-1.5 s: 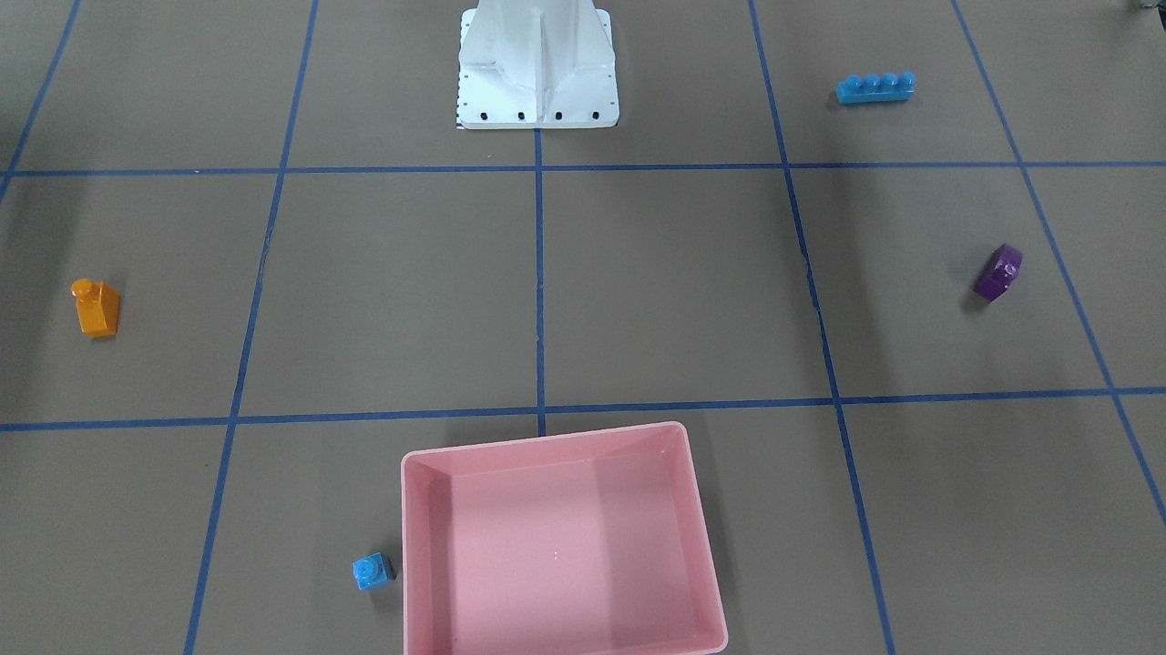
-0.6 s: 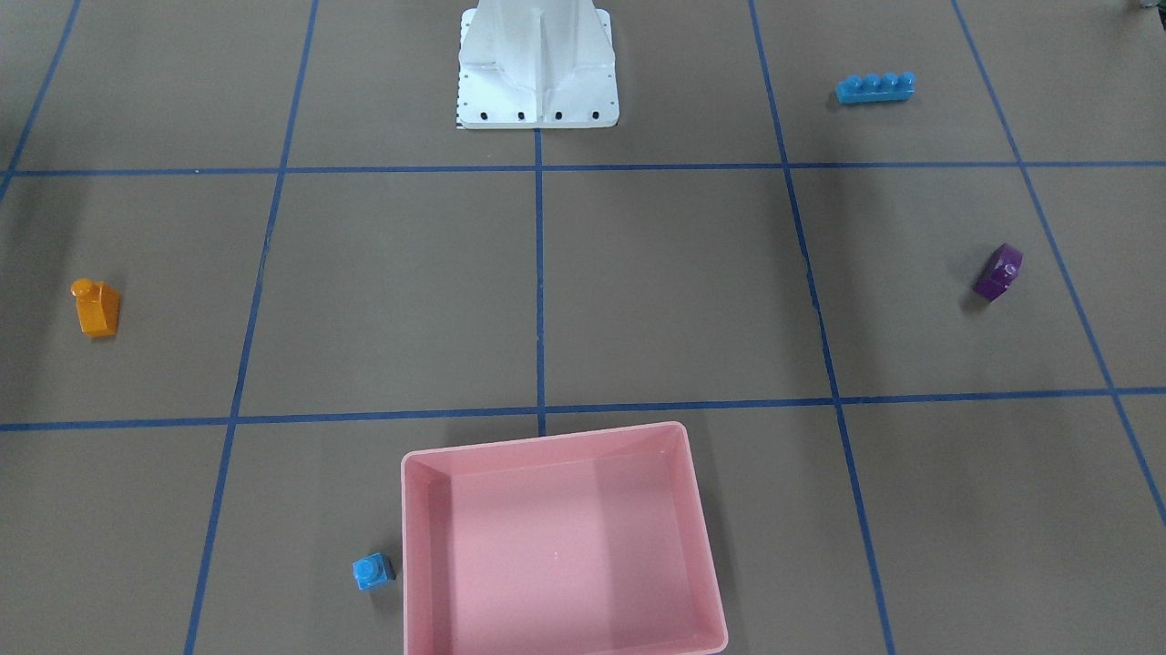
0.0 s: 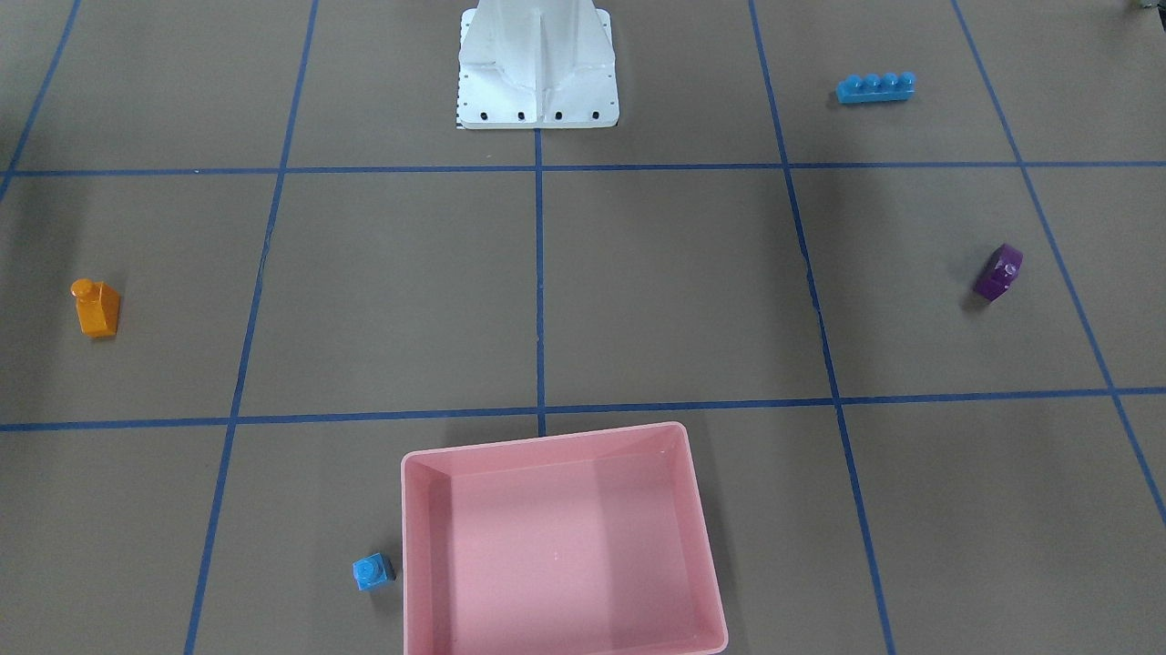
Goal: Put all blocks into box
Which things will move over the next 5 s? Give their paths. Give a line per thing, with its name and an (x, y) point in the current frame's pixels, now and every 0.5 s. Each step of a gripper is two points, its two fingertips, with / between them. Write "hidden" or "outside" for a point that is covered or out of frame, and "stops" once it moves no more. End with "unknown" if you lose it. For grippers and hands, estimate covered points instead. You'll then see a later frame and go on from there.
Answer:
purple block: (997, 273) (997, 273) (997, 273) (997, 273) (997, 273) (997, 273) (997, 273) (997, 273) (986, 273) (966, 272) (946, 271)
robot's left gripper: outside outside outside outside outside/(1096, 256) (1092, 279)/(1030, 250) (1059, 287)/(1001, 256) (1043, 297)/(990, 267) (1028, 296)/(985, 271) (1007, 287)/(986, 276) (964, 281)/(941, 270)

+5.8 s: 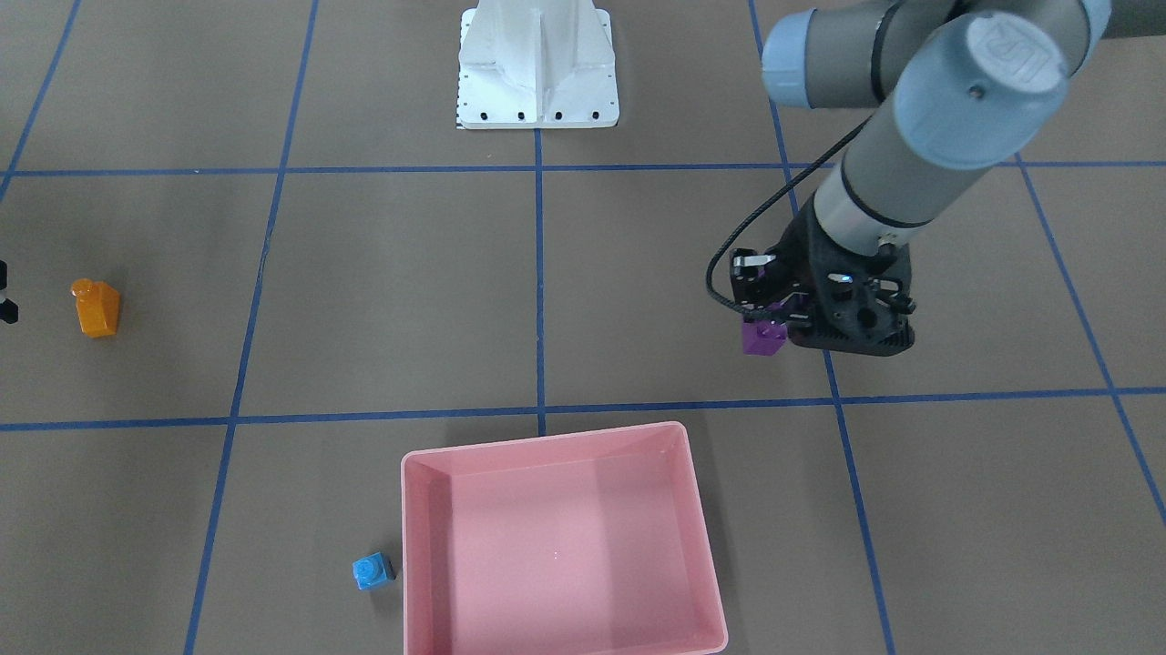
purple block: (765, 327) (698, 399) (631, 471) (616, 497) (615, 512) (614, 522) stops
orange block: (97, 307) (97, 307) (97, 307) (97, 307) (97, 307) (97, 307) (97, 307) (97, 307) (104, 307) (148, 315) (282, 365)
robot's left gripper: (776, 324)/(746, 321) (669, 416)/(638, 418) (632, 473)/(601, 478) (655, 469)/(573, 483) (730, 438)/(648, 432) (933, 392)/(860, 366) (972, 368)/(900, 341) (971, 361)/(899, 334) stops
robot's right gripper: (12, 319)/outside (25, 325)/outside (46, 334)/outside (88, 357)/outside (126, 394)/(35, 423) (78, 336)/outside (101, 319)/(30, 330) (125, 307)/(60, 318) (123, 301)/(95, 306) (166, 308)/(139, 313) (285, 339)/(255, 344)

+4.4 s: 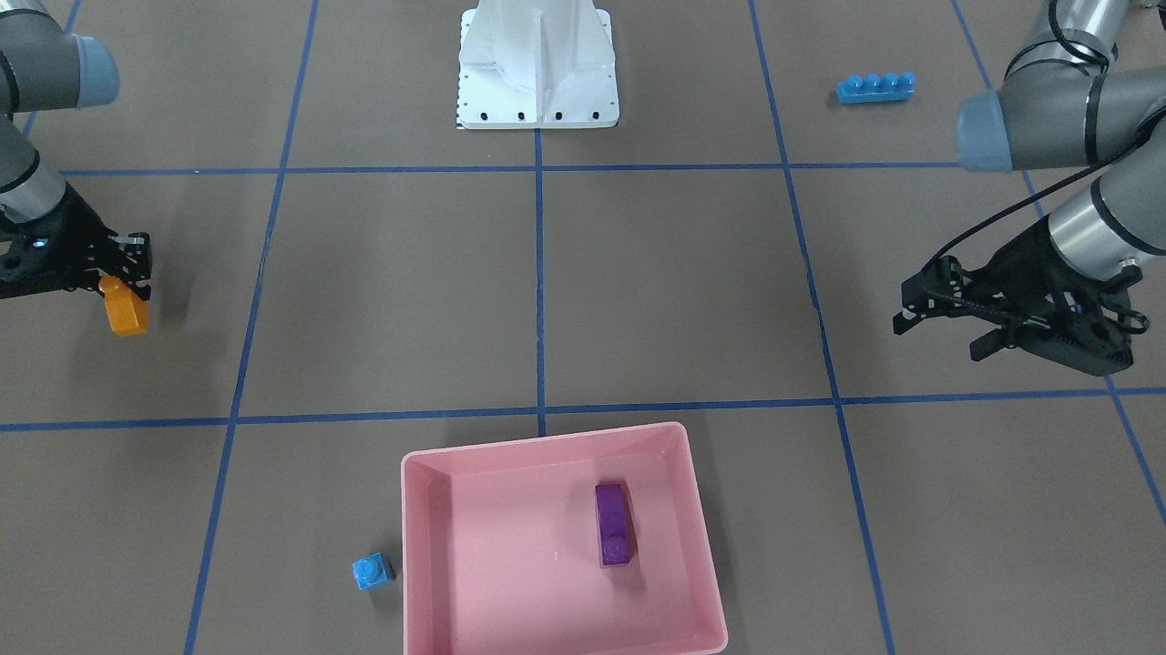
orange block: (124, 306) (258, 356) (393, 407) (484, 453) (536, 495) (549, 493) stops
robot's left gripper: (969, 358)/(897, 332) (971, 356)/(900, 331) (970, 356)/(899, 331) (970, 355)/(899, 331) (969, 354)/(898, 329) (972, 330)/(902, 306) (956, 244)/(891, 218) (962, 168)/(899, 141) (1001, 125)/(941, 96) (992, 113)/(936, 84) (933, 114)/(883, 90)
robot's right gripper: (149, 301)/(122, 305) (260, 332)/(230, 337) (414, 387)/(383, 391) (512, 457)/(481, 459) (552, 480)/(520, 483) (581, 475)/(497, 477) (561, 445)/(475, 447) (491, 395)/(406, 402) (431, 348)/(346, 358) (419, 343)/(333, 353) (394, 348)/(308, 358)

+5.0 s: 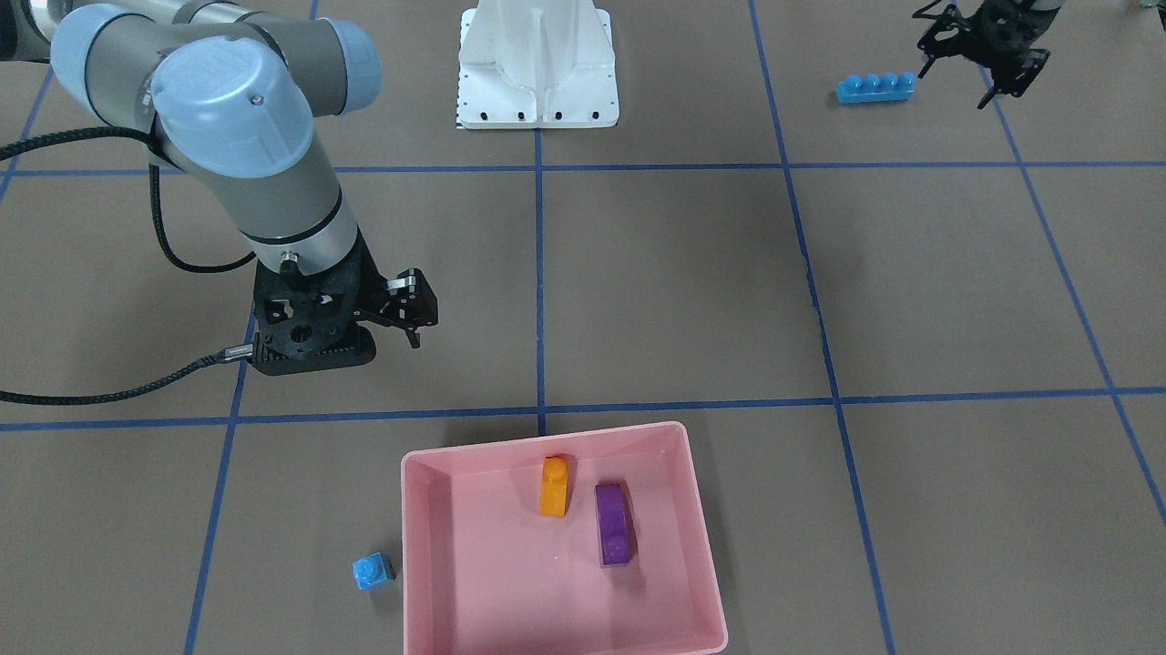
long blue block: (874, 87) (874, 87) (874, 87) (874, 87) (874, 87) (874, 87) (874, 87) (873, 88) (872, 89) (867, 89) (844, 86)
robot's left gripper: (937, 115)/(886, 90) (922, 94)/(876, 72) (919, 82)/(875, 60) (909, 83)/(869, 58) (908, 88)/(872, 60) (908, 100)/(873, 72) (899, 102)/(867, 76) (895, 102)/(868, 80) (892, 102)/(871, 86) (883, 101)/(870, 92) (860, 94)/(845, 85)
robot's right gripper: (397, 347)/(311, 357) (376, 346)/(289, 357) stops

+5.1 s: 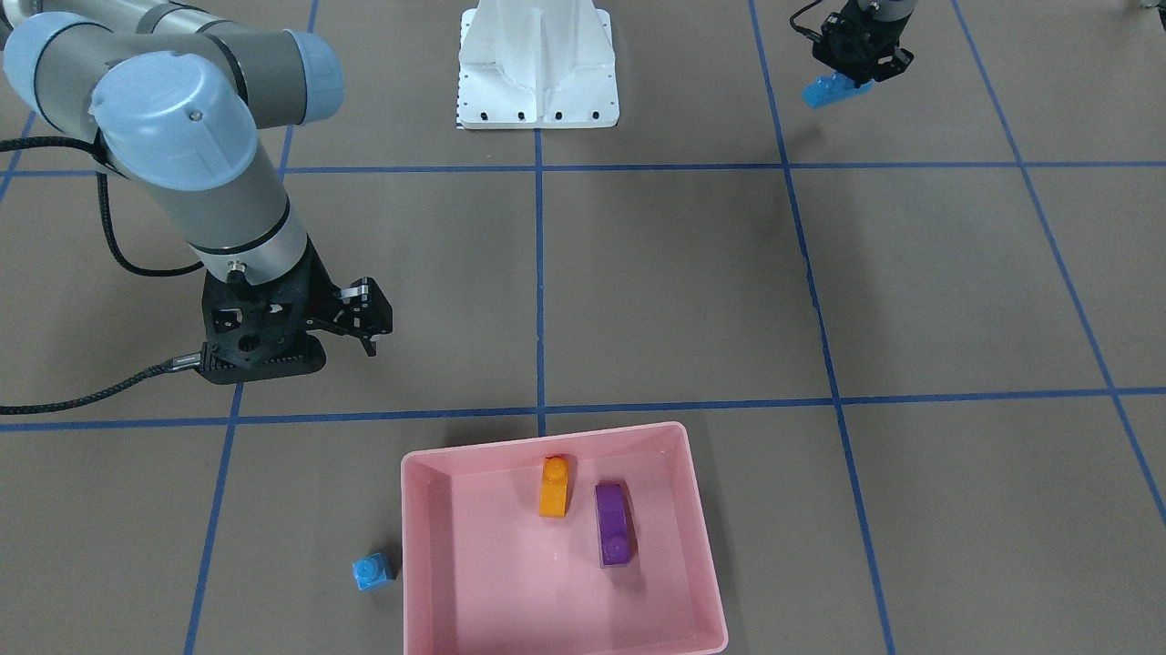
purple block: (614, 522) (614, 522) (614, 522) (614, 522) (614, 522) (615, 522) (630, 529) (640, 533) stops
long blue block: (840, 86) (800, 138) (761, 190) (719, 276) (675, 395) (631, 510) (596, 515) (575, 520) (578, 522) stops
robot's left gripper: (852, 97)/(837, 89) (801, 130)/(783, 122) (775, 178)/(753, 170) (744, 268)/(717, 260) (686, 393)/(657, 390) (649, 489)/(621, 491) (623, 495)/(595, 498) (641, 480)/(562, 489) (653, 459)/(568, 464) (653, 455)/(567, 459) (650, 447)/(563, 451)
robot's right gripper: (369, 352)/(283, 362) (340, 364)/(250, 380) (308, 400)/(214, 419) (300, 458)/(206, 479) (306, 493)/(213, 515) (310, 518)/(218, 539) (331, 507)/(245, 526) (347, 500)/(263, 518) (361, 535)/(279, 552) (376, 554)/(298, 572) (389, 554)/(315, 572)

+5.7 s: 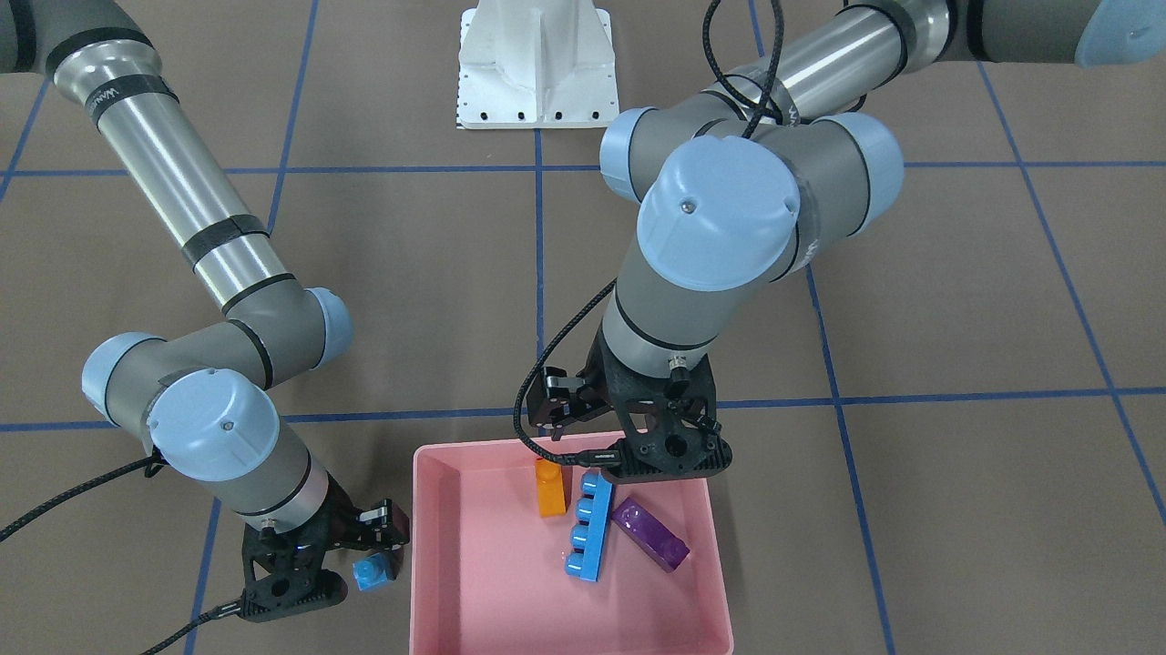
small blue block: (372, 571) (372, 571) (367, 575) (359, 582) (358, 586) (400, 575) (443, 565) (483, 555) (499, 559) (516, 563) (527, 566)
robot's left gripper: (644, 429)/(556, 433) (644, 428)/(556, 431) (644, 427)/(555, 431) (643, 427)/(555, 430) (653, 419)/(566, 420) (715, 388)/(632, 376) (726, 384)/(643, 370) (729, 382)/(646, 369) (859, 382)/(776, 363) (1093, 377)/(998, 348) outside
robot's right gripper: (391, 558)/(319, 574) (388, 559)/(321, 574) (388, 561)/(341, 572) (382, 563)/(354, 570) (365, 577)/(336, 584) (374, 565)/(341, 571) (439, 554)/(405, 556) (496, 534)/(447, 536) (492, 504)/(400, 504) (388, 412)/(289, 420) (171, 331)/(72, 344)

